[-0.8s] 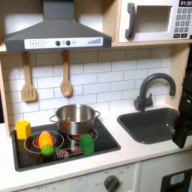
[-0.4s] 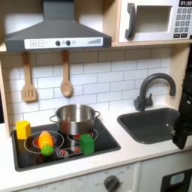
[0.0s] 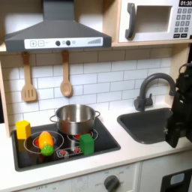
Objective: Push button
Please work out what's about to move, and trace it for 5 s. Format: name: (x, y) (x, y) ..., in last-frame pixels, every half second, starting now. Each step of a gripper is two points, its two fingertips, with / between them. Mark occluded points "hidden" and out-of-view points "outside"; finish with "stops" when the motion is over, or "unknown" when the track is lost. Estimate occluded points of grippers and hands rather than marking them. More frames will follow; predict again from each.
gripper: (172, 144)/(188, 139) (158, 139)/(173, 134) (150, 133)/(159, 130) (145, 127)/(145, 127) (131, 111)/(131, 111) (120, 97)/(120, 97) (108, 93)/(108, 93) (98, 84)/(98, 84) (92, 70)/(92, 70) (83, 60)/(83, 60) (78, 54)/(78, 54)

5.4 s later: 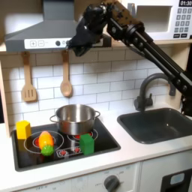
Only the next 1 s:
gripper: (76, 51)/(76, 51) (74, 46)/(74, 46) (69, 43)/(69, 43)

